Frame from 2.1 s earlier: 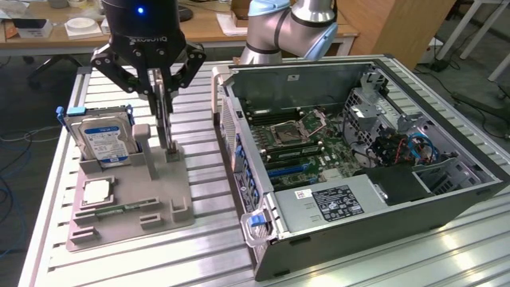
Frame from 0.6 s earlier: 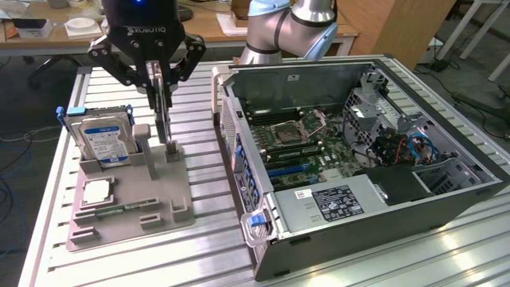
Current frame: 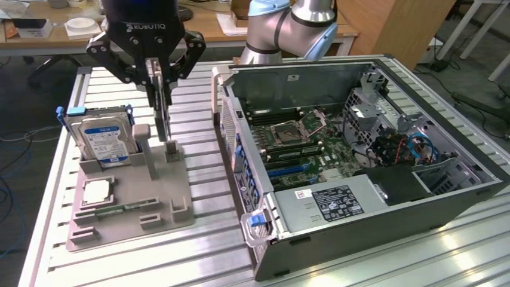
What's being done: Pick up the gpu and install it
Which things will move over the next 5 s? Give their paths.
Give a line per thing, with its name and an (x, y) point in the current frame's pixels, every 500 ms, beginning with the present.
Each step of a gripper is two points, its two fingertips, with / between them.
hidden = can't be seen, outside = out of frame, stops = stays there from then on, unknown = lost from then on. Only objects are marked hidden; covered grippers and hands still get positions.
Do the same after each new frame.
graphics card: (159, 101) (159, 99) (159, 97) (159, 96) (158, 94) (157, 92) (157, 90) (157, 90) (159, 90) (164, 89) (168, 89)
gripper: (167, 106)/(155, 107) (167, 104)/(155, 106) (167, 103)/(155, 104) (166, 101)/(154, 102) (166, 99)/(154, 100) (166, 97)/(153, 98) (166, 97)/(153, 98) (166, 97)/(153, 98) (166, 97)/(154, 98) (169, 96)/(157, 97) (174, 96)/(162, 97)

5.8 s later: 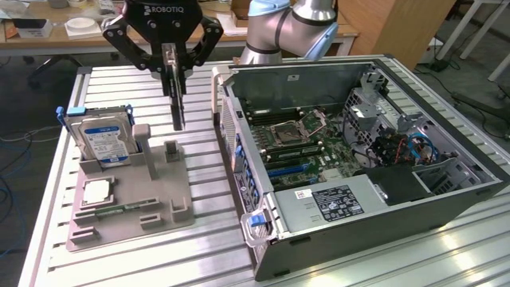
graphics card: (175, 88) (178, 88) (182, 88) (186, 88) (189, 87) (193, 87) (197, 87) (201, 87) (205, 86) (209, 86) (212, 86)
gripper: (180, 95)/(169, 96) (184, 95)/(172, 96) (187, 95)/(175, 96) (191, 94)/(179, 95) (194, 94)/(182, 95) (197, 94)/(186, 95) (201, 93)/(189, 94) (204, 93)/(193, 94) (208, 93)/(197, 94) (211, 92)/(200, 93) (215, 92)/(203, 93)

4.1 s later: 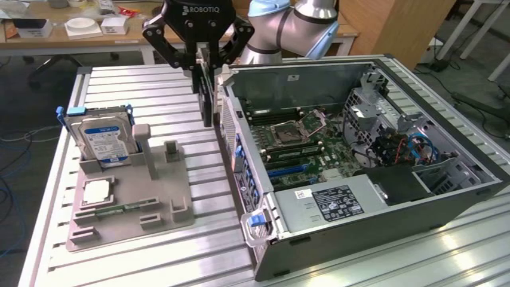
graphics card: (206, 86) (209, 86) (213, 86) (217, 85) (220, 85) (223, 85) (226, 85) (229, 84) (233, 84) (237, 84) (240, 84)
gripper: (209, 93)/(197, 94) (212, 92)/(201, 93) (215, 92)/(204, 93) (218, 92)/(207, 93) (222, 91)/(210, 92) (225, 91)/(213, 92) (227, 91)/(216, 92) (231, 90)/(220, 92) (234, 90)/(223, 91) (237, 90)/(226, 91) (240, 90)/(229, 91)

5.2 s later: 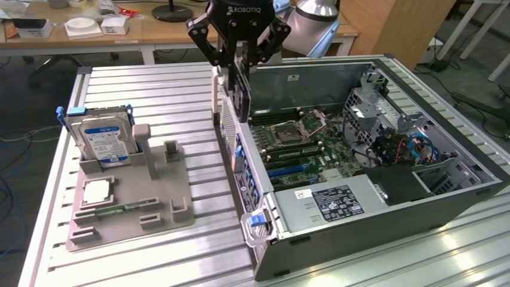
graphics card: (241, 84) (244, 84) (247, 84) (249, 83) (252, 83) (255, 83) (258, 83) (261, 83) (264, 83) (267, 83) (269, 82)
gripper: (241, 89)/(231, 90) (244, 89)/(234, 90) (247, 89)/(236, 90) (250, 89)/(239, 90) (252, 88)/(242, 89) (255, 88)/(245, 89) (258, 88)/(247, 89) (260, 88)/(250, 89) (263, 87)/(253, 88) (266, 87)/(256, 88) (268, 87)/(258, 88)

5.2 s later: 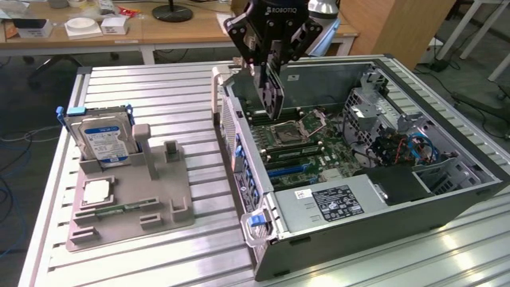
graphics card: (270, 82) (273, 82) (276, 82) (280, 82) (283, 81) (286, 81) (289, 81) (292, 81) (295, 81) (299, 81) (301, 81)
gripper: (269, 87)/(260, 88) (273, 87)/(263, 87) (275, 86)/(266, 87) (279, 86)/(269, 87) (282, 86)/(272, 87) (285, 85)/(275, 86) (288, 85)/(278, 86) (291, 85)/(281, 86) (294, 85)/(284, 85) (297, 84)/(287, 85) (300, 84)/(291, 85)

